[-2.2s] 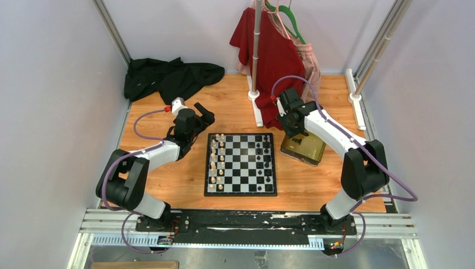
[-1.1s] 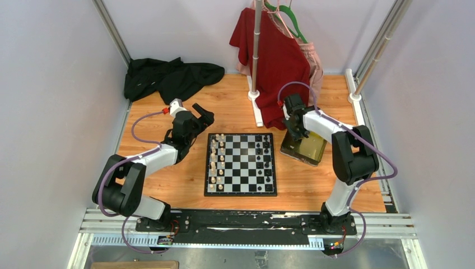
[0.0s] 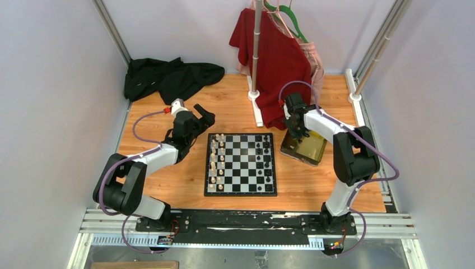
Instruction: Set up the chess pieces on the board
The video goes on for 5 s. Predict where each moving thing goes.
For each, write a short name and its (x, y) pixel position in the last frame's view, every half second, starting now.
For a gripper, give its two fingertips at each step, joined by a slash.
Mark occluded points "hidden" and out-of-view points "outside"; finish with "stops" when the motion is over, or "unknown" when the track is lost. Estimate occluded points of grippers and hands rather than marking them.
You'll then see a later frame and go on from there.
black chess piece: (298, 140) hidden hidden (240, 120) stops
robot's left gripper: (200, 124)/(213, 114) (212, 109)/(226, 102) (227, 112)/(239, 104) (233, 116)/(242, 109) (234, 118)/(240, 112) (233, 122)/(239, 117) (234, 122)/(238, 118) stops
robot's right gripper: (298, 138)/(298, 138) (287, 126)/(287, 126) (252, 125)/(252, 125) (240, 121)/(240, 121) (238, 121)/(238, 121) stops

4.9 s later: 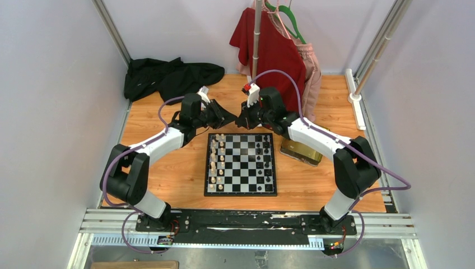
black chess piece: (237, 120) (237, 120) (237, 120) (238, 120) (240, 122) (243, 131) (243, 144) (242, 149) stops
robot's left gripper: (236, 120)/(238, 118) (236, 118)/(238, 117) (237, 118)/(238, 117) (238, 118)/(239, 117) (240, 118)/(241, 117) (242, 126)/(244, 126) (243, 140)/(245, 140) (242, 141)/(244, 141) (243, 142)/(245, 143) (241, 143)/(249, 144) (231, 127)/(244, 127)
robot's right gripper: (235, 122)/(235, 122) (235, 121)/(236, 121) (235, 122)/(237, 121) (235, 123)/(238, 121) (237, 123)/(240, 121) (240, 125)/(243, 123) (246, 128)/(249, 126) (249, 130)/(252, 128) stops

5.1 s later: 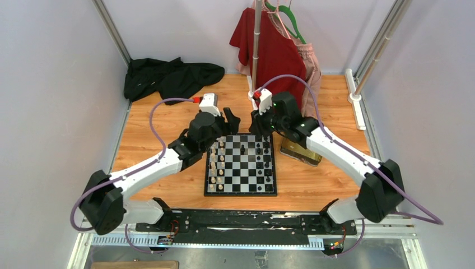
robot's left gripper: (225, 119)/(240, 119) (204, 124)/(224, 122) (200, 130)/(221, 128) (198, 129)/(218, 126) (197, 129)/(217, 127) (197, 130)/(217, 127) (196, 129)/(217, 127) (196, 129)/(216, 126) (194, 128)/(214, 125) stops
robot's right gripper: (249, 131)/(253, 127) (240, 149)/(246, 145) (242, 151)/(248, 147) (240, 148)/(246, 144) (243, 148)/(244, 147) (245, 146)/(246, 145) (252, 140)/(253, 139) (263, 145)/(264, 144) (269, 152)/(270, 151) (268, 155)/(270, 154) (268, 157)/(269, 156)

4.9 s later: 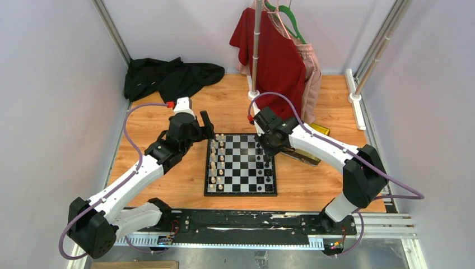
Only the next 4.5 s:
robot's left gripper: (192, 128)/(212, 125) (191, 128)/(212, 125) (191, 128)/(212, 125) (191, 128)/(212, 125) (191, 129)/(212, 125) (191, 129)/(212, 125) (191, 129)/(212, 125) (179, 122)/(200, 115) (165, 120)/(186, 113) (163, 133)/(184, 127)
robot's right gripper: (268, 156)/(269, 155) (268, 158)/(269, 157) (267, 156)/(268, 156) (267, 156)/(268, 155) (266, 157)/(269, 155) (265, 158)/(270, 155) (265, 154)/(270, 150) (271, 140)/(277, 137) (306, 125)/(326, 124) (324, 122)/(348, 126)

